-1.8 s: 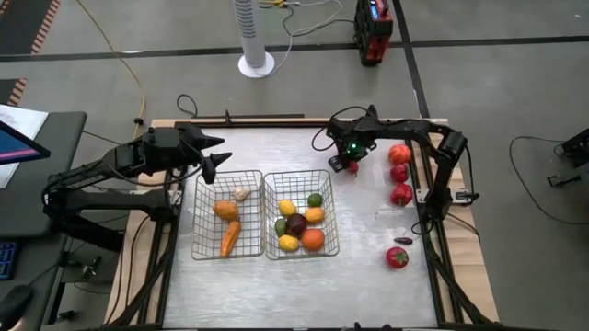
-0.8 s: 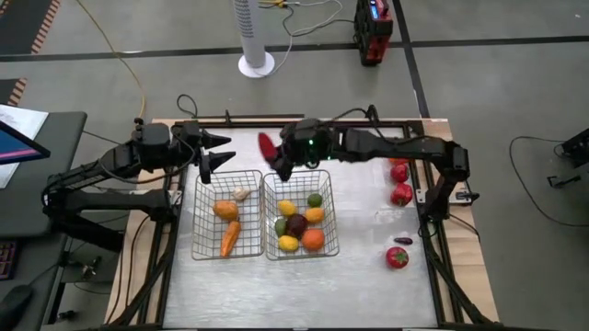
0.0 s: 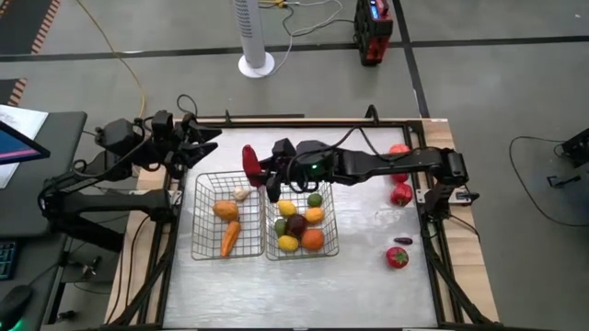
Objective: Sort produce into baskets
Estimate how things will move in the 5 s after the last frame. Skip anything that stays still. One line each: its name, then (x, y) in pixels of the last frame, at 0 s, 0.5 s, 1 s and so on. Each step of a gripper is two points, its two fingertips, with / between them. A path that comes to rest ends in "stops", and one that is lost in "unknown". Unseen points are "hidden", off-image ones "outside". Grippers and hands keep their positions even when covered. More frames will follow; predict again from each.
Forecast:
long red pepper: (251, 165) (231, 211) (221, 235) stops
red bell pepper: (401, 194) (401, 194) (401, 194) (401, 194) (401, 194) (401, 194) (400, 194) (396, 191) (355, 177) (297, 160) (256, 189)
orange carrot: (230, 238) (230, 238) (240, 237) stops
robot's left gripper: (220, 131)/(216, 143) (224, 137)/(222, 149) (234, 157)/(237, 169) (241, 156)/(243, 168) (240, 153)/(243, 165) (239, 149)/(243, 162) (238, 148)/(243, 160) (238, 148)/(243, 160) (238, 146)/(243, 159) (232, 137)/(236, 149) (231, 137)/(235, 149)
robot's right gripper: (247, 176)/(253, 166) (239, 203)/(245, 191) (288, 180)/(300, 168) (359, 183)/(371, 168) (394, 199)/(407, 185) (402, 200)/(417, 183) (401, 203)/(414, 186) (396, 199)/(406, 187) (354, 187)/(365, 178) (297, 168)/(304, 163) (256, 198)/(261, 190)

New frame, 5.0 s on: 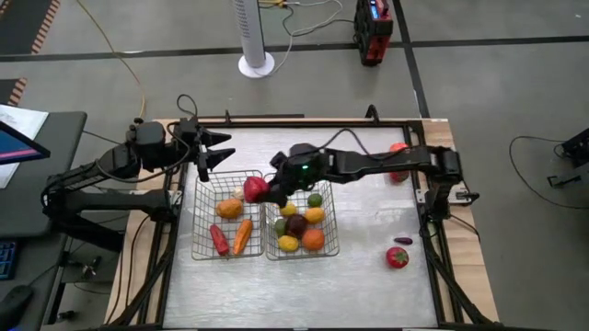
red bell pepper: (256, 189) (232, 222) (234, 227) stops
dark red round fruit: (399, 173) (399, 173) (399, 173) (399, 173) (399, 173) (398, 172) (392, 170) (359, 165) (311, 160) (306, 176) (301, 192)
robot's left gripper: (231, 137)/(235, 149) (228, 136)/(231, 148) (226, 140)/(230, 152) (228, 140)/(232, 152) (226, 138)/(231, 150) (225, 137)/(231, 149) (224, 136)/(230, 147) (225, 137)/(230, 149) (228, 146)/(232, 159) (235, 167)/(235, 180) (235, 170)/(235, 183)
robot's right gripper: (256, 198)/(261, 190) (247, 202)/(256, 192) (316, 152)/(331, 138) (363, 164)/(378, 151) (386, 176)/(404, 166) (390, 177)/(411, 168) (388, 176)/(407, 169) (352, 171)/(368, 165) (300, 163)/(309, 156) (279, 183)/(287, 177) (292, 196)/(307, 191)

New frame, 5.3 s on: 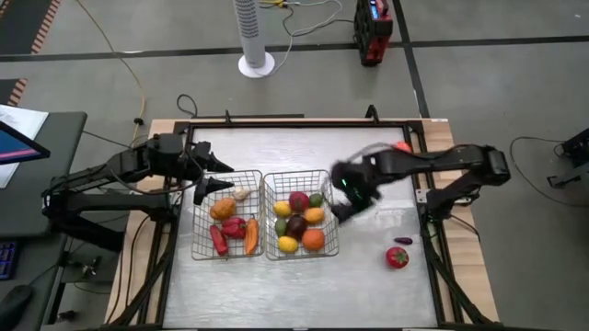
red tomato with green stem: (397, 257) (399, 257) (401, 257) (396, 251) (363, 222) (332, 210) (307, 205) (303, 207) stops
robot's left gripper: (234, 171)/(233, 184) (233, 170)/(233, 183) (232, 170)/(233, 183) (232, 170)/(233, 182) (233, 169)/(233, 182) (233, 169)/(234, 181) (233, 169)/(234, 181) (233, 169)/(233, 181) (232, 166)/(234, 178) (232, 163)/(234, 175) (231, 160)/(234, 171)
robot's right gripper: (333, 224)/(350, 215) (384, 252)/(402, 236) (390, 263)/(407, 247) (392, 262)/(408, 248) (356, 231)/(373, 223) (323, 185)/(338, 179) (314, 194)/(330, 187) (375, 227)/(389, 209) (405, 244)/(415, 228) (407, 248)/(417, 233) (407, 247)/(416, 235)

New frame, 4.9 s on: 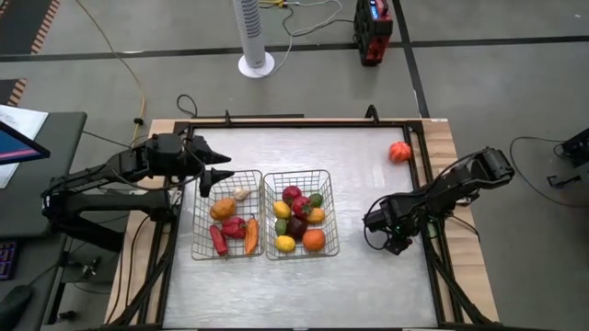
small purple eggplant: (403, 241) hidden hidden hidden hidden (246, 193) (234, 211) (232, 216) stops
robot's left gripper: (231, 160)/(234, 172) (231, 159)/(234, 170) (230, 157)/(234, 169) (230, 153)/(233, 165) (225, 149)/(227, 162) (223, 150)/(224, 163) (222, 149)/(224, 162) (222, 148)/(224, 160) (222, 144)/(226, 156) (223, 141)/(229, 152) (221, 138)/(227, 147)
robot's right gripper: (407, 247)/(417, 234) (407, 246)/(413, 239) (392, 243)/(396, 239) (334, 216)/(337, 214) (273, 206)/(274, 204) (243, 204)/(245, 201) (258, 195)/(269, 190) (336, 151)/(351, 143) (371, 156)/(385, 145) (390, 155)/(402, 137) (396, 160)/(407, 143)

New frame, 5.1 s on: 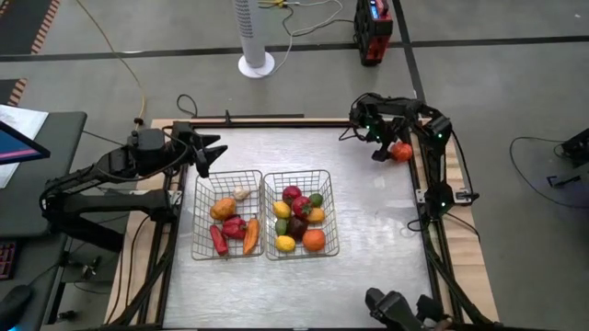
ribbed orange-red pumpkin: (400, 152) (394, 150) (387, 149) (389, 150) (385, 151) (355, 154) (318, 161) (278, 170) (254, 170) (241, 166) (237, 176)
robot's left gripper: (220, 137)/(227, 146) (220, 136)/(226, 145) (220, 135)/(226, 145) (220, 136)/(227, 145) (220, 136)/(227, 145) (219, 135)/(226, 145) (219, 135)/(226, 145) (219, 135)/(226, 144) (223, 138)/(228, 149) (212, 131)/(212, 142) (214, 134)/(213, 146)
robot's right gripper: (396, 161)/(406, 143) (381, 152)/(390, 140) (385, 147)/(396, 134) (388, 161)/(400, 146) (383, 159)/(394, 144) (361, 160)/(368, 148) (325, 165)/(329, 151) (285, 183)/(285, 166) (260, 177)/(262, 161) (249, 169)/(250, 154) (243, 181)/(246, 167)

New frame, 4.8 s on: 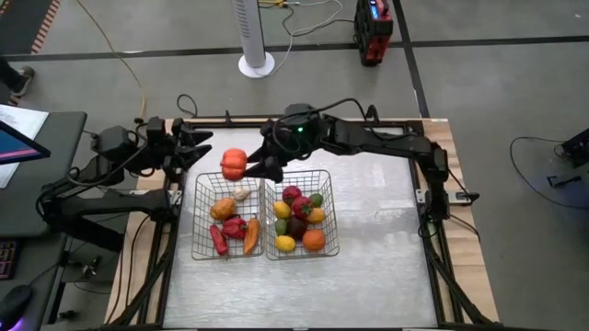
long red pepper: (219, 239) (219, 239) (219, 239) (219, 239) (219, 239) (214, 236) (202, 229) stops
red bell pepper: (235, 228) (233, 228) (231, 227) (231, 227) (231, 227) (226, 225) (215, 221) stops
small purple eggplant: (232, 217) (232, 217) (232, 217) (232, 217) (232, 217) (227, 215) (217, 210) stops
ribbed orange-red pumpkin: (234, 164) (241, 194) (248, 219) (248, 219) (248, 219) (241, 212) (229, 198) (231, 188) stops
wire basket: (228, 215) (228, 215) (228, 215) (228, 215) (228, 215) (223, 212) (211, 207) stops
orange carrot: (251, 236) (251, 236) (251, 236) (251, 236) (251, 236) (242, 236) (222, 236) stops
brown potato: (223, 209) (223, 209) (223, 209) (223, 209) (223, 209) (218, 206) (208, 200) stops
white garlic bulb: (241, 193) (241, 193) (241, 193) (241, 193) (241, 193) (236, 192) (223, 189) (217, 190) hidden hidden (217, 190)
robot's left gripper: (214, 134)/(213, 146) (216, 139)/(216, 150) (217, 150)/(215, 162) (212, 156)/(208, 166) (221, 165)/(220, 172) (225, 165)/(227, 168) (226, 164)/(226, 167) (229, 174)/(229, 176) (232, 181)/(232, 181) (233, 180)/(233, 181) (229, 171)/(230, 172)
robot's right gripper: (244, 175)/(247, 162) (257, 169)/(262, 158) (285, 146)/(293, 131) (292, 165)/(301, 155) (309, 175)/(318, 168) (338, 185)/(345, 178) (350, 187)/(353, 181) (350, 184)/(354, 177) (354, 190)/(356, 185) (358, 184)/(361, 180) (359, 190)/(365, 185)

